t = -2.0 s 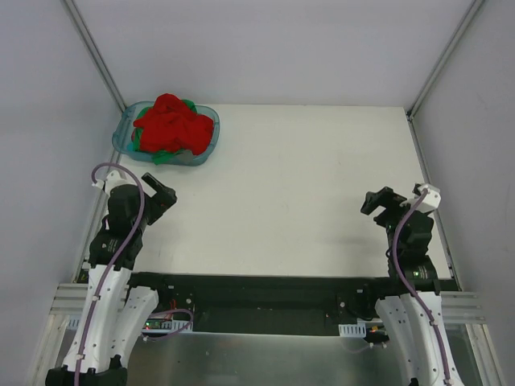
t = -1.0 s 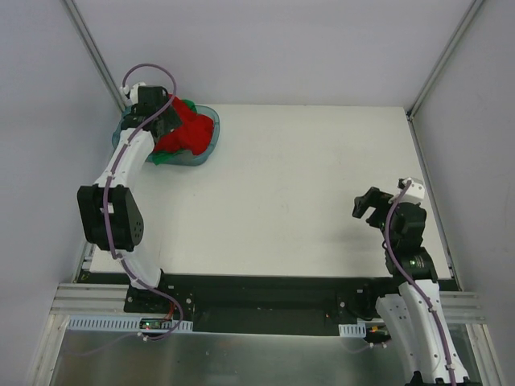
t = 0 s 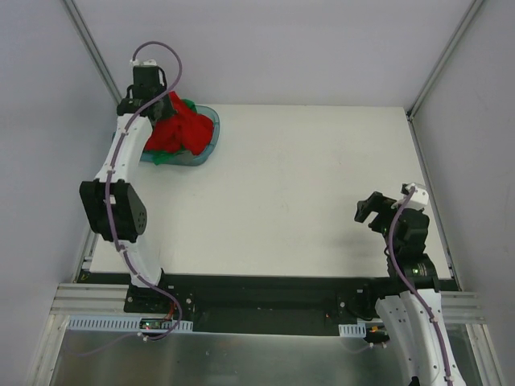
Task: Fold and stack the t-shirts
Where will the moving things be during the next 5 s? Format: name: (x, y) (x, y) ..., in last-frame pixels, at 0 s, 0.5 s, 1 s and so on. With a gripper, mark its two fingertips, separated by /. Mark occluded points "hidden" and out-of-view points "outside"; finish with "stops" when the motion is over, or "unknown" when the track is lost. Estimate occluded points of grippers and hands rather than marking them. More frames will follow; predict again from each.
red t-shirt: (176, 127) (230, 108) (271, 176) (288, 204) (288, 204) (288, 204) (284, 208) (280, 210) (276, 209) (263, 201) (267, 198)
robot's left gripper: (168, 111)/(169, 111) (222, 69)/(223, 70) (231, 140)/(255, 142) (213, 200)/(238, 196) (254, 225)/(274, 226) (269, 231)/(270, 231) (248, 226)/(249, 226) (241, 228)/(242, 228) (226, 214)/(227, 214) (187, 157)/(188, 157) (162, 148)/(162, 148)
robot's right gripper: (360, 202)/(387, 211) (355, 204)/(381, 211) (357, 202)/(384, 210) (340, 210)/(364, 217) (324, 215)/(346, 220) (323, 207)/(345, 213) (314, 196)/(336, 201) (300, 194)/(319, 193) (313, 189)/(313, 189) (349, 149)/(349, 149) (375, 161)/(375, 161)

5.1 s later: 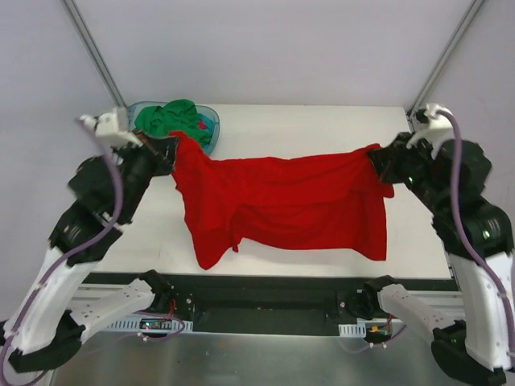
red t-shirt: (278, 200) (285, 160) (281, 181) (277, 191) (277, 190) (277, 190) (277, 190) (277, 190) (271, 192) (263, 197) (261, 199)
robot's left gripper: (176, 136)/(177, 135) (191, 99)/(192, 99) (204, 193)/(205, 193) (216, 172)/(224, 171) (197, 193)/(223, 185) (208, 235)/(222, 229) (212, 235)/(221, 231) (217, 232)/(222, 230) (202, 226)/(202, 225) (183, 220)/(184, 220) (186, 220)/(187, 220)
robot's right gripper: (371, 151)/(371, 151) (378, 125)/(378, 125) (358, 207)/(359, 207) (354, 193)/(363, 197) (369, 191)/(394, 205) (374, 214)/(399, 230) (374, 214)/(399, 230) (374, 215)/(399, 230) (367, 220)/(393, 235) (336, 238)/(359, 249) (337, 244)/(346, 247)

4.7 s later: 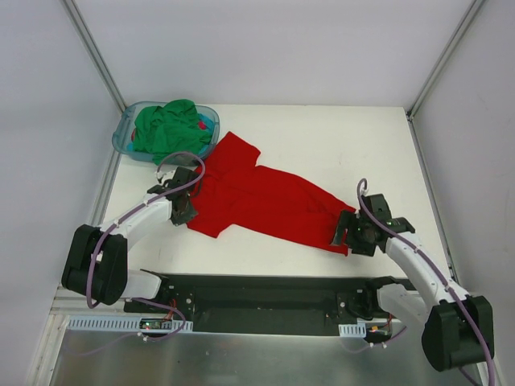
red t-shirt: (261, 199) (261, 199) (261, 196) (261, 184) (258, 167) (251, 196) (264, 216) (271, 220) (271, 220) (271, 220) (279, 207)
robot's left gripper: (185, 220)/(186, 220) (185, 218)/(186, 218) (183, 207)/(184, 207) (173, 154)/(174, 154) (118, 98)/(119, 97) (92, 79)/(93, 79) (209, 93)/(211, 93) (220, 125)/(245, 120) (221, 169)/(247, 165) (226, 190)/(251, 187) (233, 160)/(256, 156)
robot's right gripper: (331, 243)/(352, 250) (343, 245)/(343, 245) (347, 235)/(347, 235) (367, 192)/(367, 192) (412, 152)/(412, 152) (424, 147)/(424, 147) (383, 166)/(384, 166) (361, 152)/(384, 165) (342, 196)/(366, 207) (340, 201)/(363, 211) (347, 171)/(369, 181)

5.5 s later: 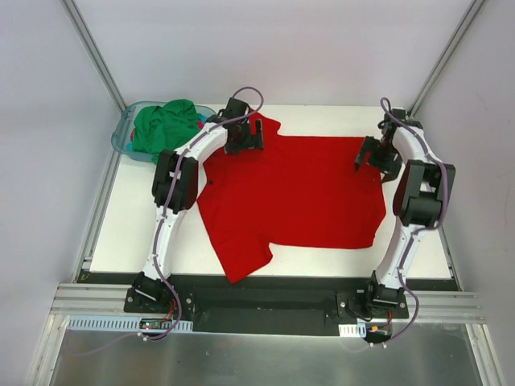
robot's left gripper: (241, 153)/(264, 150) (228, 189)/(253, 188) (218, 213)/(243, 211) (218, 213)/(244, 211) (218, 218)/(244, 216) (218, 219)/(243, 217) (217, 219)/(243, 218) (217, 216)/(242, 214) (216, 216)/(242, 214) (216, 217)/(242, 215) (221, 203)/(247, 201)
robot's right gripper: (358, 172)/(382, 182) (362, 223)/(383, 235) (372, 226)/(374, 227) (364, 216)/(365, 216) (319, 195)/(340, 197) (336, 212)/(350, 217) (337, 214)/(343, 216) (352, 218)/(352, 218) (393, 239)/(394, 240) (370, 216)/(398, 227) (349, 195)/(373, 205)

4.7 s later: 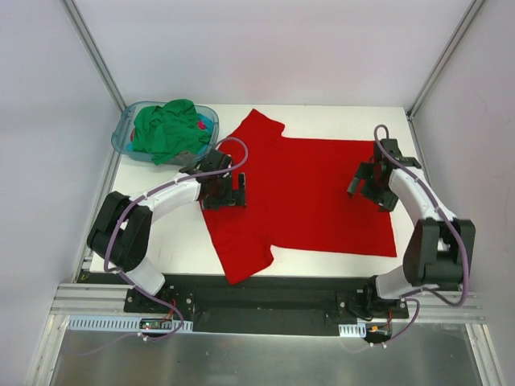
red t-shirt: (292, 195) (293, 192) (294, 185) stops
robot's left gripper: (220, 208)/(245, 206) (221, 203)/(246, 200) (224, 191)/(249, 189) (227, 199)/(254, 199) (226, 250)/(248, 254) (232, 262)/(247, 264) (241, 263)/(242, 263) stops
robot's right gripper: (353, 198)/(378, 210) (349, 193)/(372, 204) (353, 178)/(375, 189) (374, 183)/(400, 197) (381, 216)/(406, 233) (377, 214)/(402, 231) (375, 216)/(400, 232) (383, 223)/(402, 245) (380, 231)/(391, 246) (380, 233)/(389, 246) (383, 234)/(387, 239)

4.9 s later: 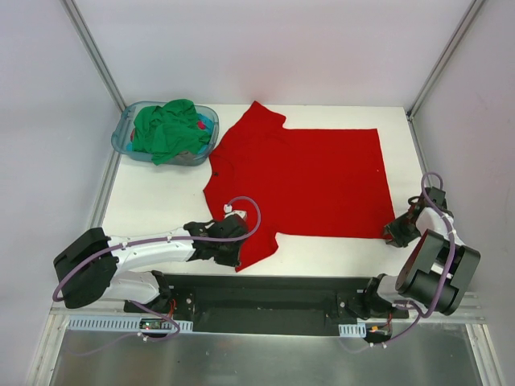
red t-shirt: (295, 183) (295, 183) (295, 184) (291, 194) (291, 193) (291, 188) (291, 181) (291, 176) stops
robot's left gripper: (238, 263)/(239, 263) (239, 265)/(239, 265) (238, 264)/(239, 264) (235, 275)/(235, 275) (244, 251)/(245, 251) (244, 216)/(244, 216) (236, 194)/(237, 194) (237, 179)/(238, 178) (239, 171)/(240, 171) (227, 169)/(247, 161) (229, 190)/(250, 181)
robot's right gripper: (383, 235)/(388, 241) (381, 226)/(385, 231) (383, 227)/(383, 227) (383, 238)/(383, 238) (379, 238)/(379, 238) (379, 221)/(379, 221) (380, 204)/(380, 204) (379, 194)/(379, 194) (377, 189)/(377, 189) (375, 175)/(390, 191) (358, 184)/(378, 199)

